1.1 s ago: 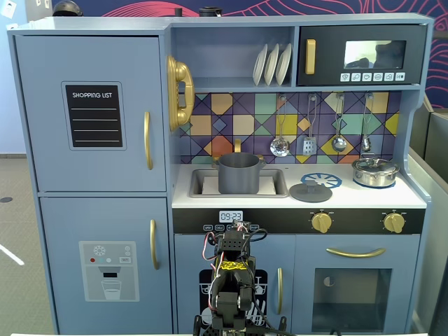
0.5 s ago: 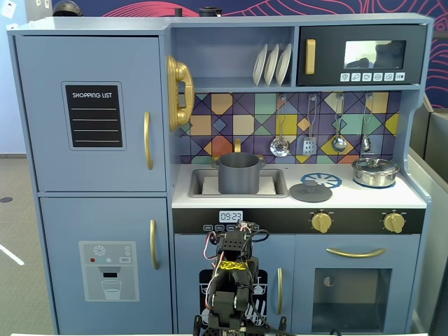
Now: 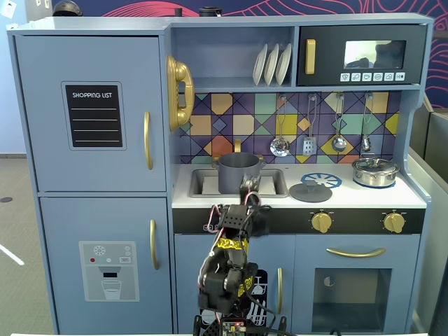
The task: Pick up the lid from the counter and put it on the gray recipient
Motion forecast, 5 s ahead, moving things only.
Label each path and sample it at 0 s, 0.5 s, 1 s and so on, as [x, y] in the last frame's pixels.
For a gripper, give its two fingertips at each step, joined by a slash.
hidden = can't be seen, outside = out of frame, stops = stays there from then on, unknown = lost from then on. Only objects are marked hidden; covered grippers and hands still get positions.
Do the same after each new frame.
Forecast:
gray pot lid: [311, 192] [311, 192] [311, 192] [311, 191] [312, 188] [314, 186] [306, 175] [273, 156] [247, 151] [241, 154] [240, 157]
black robot gripper: [253, 218]/[260, 219] [283, 196]/[299, 197] [296, 192]/[312, 192] [305, 189]/[317, 190] [306, 185]/[316, 186] [307, 180]/[316, 181] [300, 168]/[308, 169] [269, 151]/[276, 151] [243, 146]/[250, 146] [237, 149]/[244, 149] [236, 152]/[244, 152]

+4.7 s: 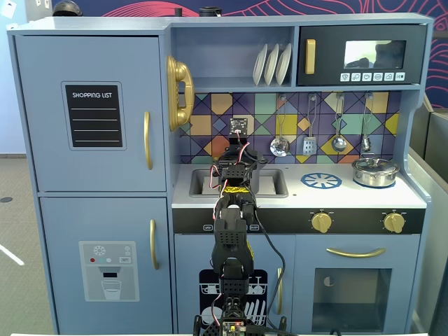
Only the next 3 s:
black robot gripper: [237, 150]/[245, 150] [234, 153]/[243, 153] [233, 153]/[249, 153] [233, 166]/[249, 166] [234, 197]/[247, 197] [236, 239]/[243, 239] [235, 251]/[240, 251]

